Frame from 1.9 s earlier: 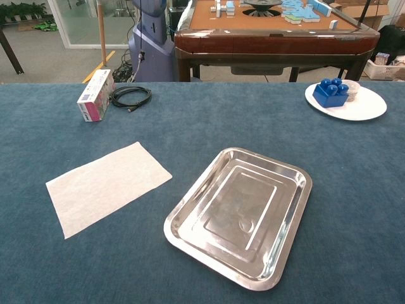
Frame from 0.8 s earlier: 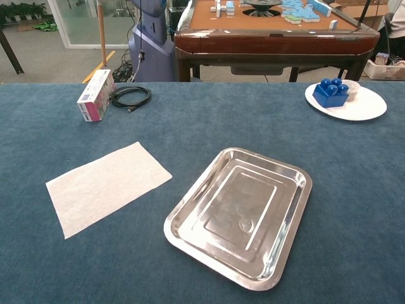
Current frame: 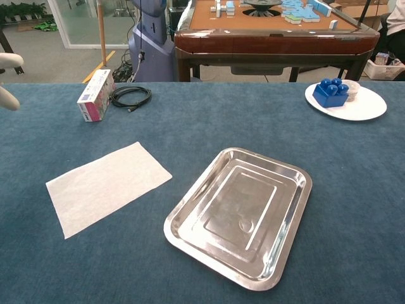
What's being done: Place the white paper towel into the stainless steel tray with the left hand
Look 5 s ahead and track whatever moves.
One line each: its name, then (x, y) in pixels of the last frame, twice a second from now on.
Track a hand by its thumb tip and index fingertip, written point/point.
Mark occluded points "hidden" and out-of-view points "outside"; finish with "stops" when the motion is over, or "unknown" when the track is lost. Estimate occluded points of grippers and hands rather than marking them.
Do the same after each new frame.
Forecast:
left robot hand: (0, 155)/(17, 108) (4, 181)/(40, 134) (17, 188)/(49, 148) (32, 201)/(63, 163) (37, 207)/(64, 174) (43, 210)/(67, 179) (48, 216)/(71, 187) (48, 224)/(73, 196) (51, 228)/(74, 201) (52, 230)/(74, 204) (53, 230)/(73, 206)

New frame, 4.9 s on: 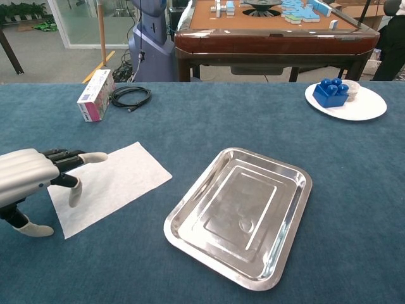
white paper towel: (103, 186) (103, 186) (103, 186) (107, 184) (108, 184) (112, 180) (125, 169) (144, 178) (165, 199) (179, 212) (195, 212)
left robot hand: (52, 231)/(73, 205) (58, 226)/(73, 208) (58, 227)/(74, 210) (65, 223)/(74, 214) (67, 221)/(72, 215) (71, 213)/(74, 209) (77, 194)/(80, 190) (91, 196)/(94, 192) (110, 215)/(113, 211) (127, 234)/(130, 230) (149, 236)/(153, 232)

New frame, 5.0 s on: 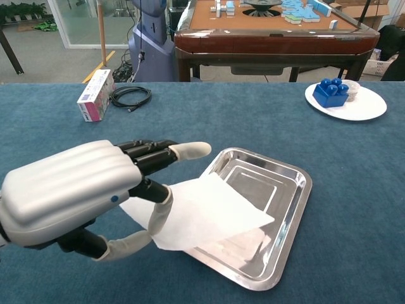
white paper towel: (195, 212) (210, 215) (215, 213) (220, 208) (229, 206) (235, 210) stops
left robot hand: (149, 236)/(153, 232) (164, 234)/(167, 231) (172, 234)/(175, 231) (180, 231)/(183, 227) (190, 230)/(194, 227) (198, 247)/(219, 222) (190, 258)/(237, 199) (177, 238)/(225, 190) (182, 213)/(224, 194) (191, 213)/(230, 203) (193, 221)/(226, 213)

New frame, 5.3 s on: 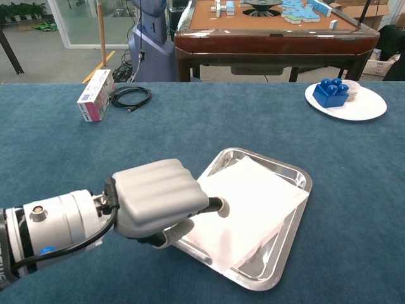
left robot hand: (192, 222)/(223, 215) (183, 221)/(211, 214) (178, 226)/(204, 219) (182, 235)/(208, 229) (189, 241)/(215, 234) (195, 237)/(219, 231) (199, 236)/(223, 230) (205, 243)/(230, 236) (199, 236)/(224, 229) (188, 224)/(212, 218) (189, 234)/(213, 227)

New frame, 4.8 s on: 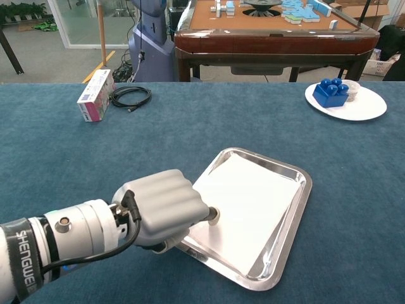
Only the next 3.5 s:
left robot hand: (188, 231)/(212, 224) (191, 239)/(215, 232) (196, 245)/(221, 238) (199, 243)/(223, 236) (201, 241)/(227, 235) (183, 216)/(211, 209) (108, 160)/(144, 145) outside

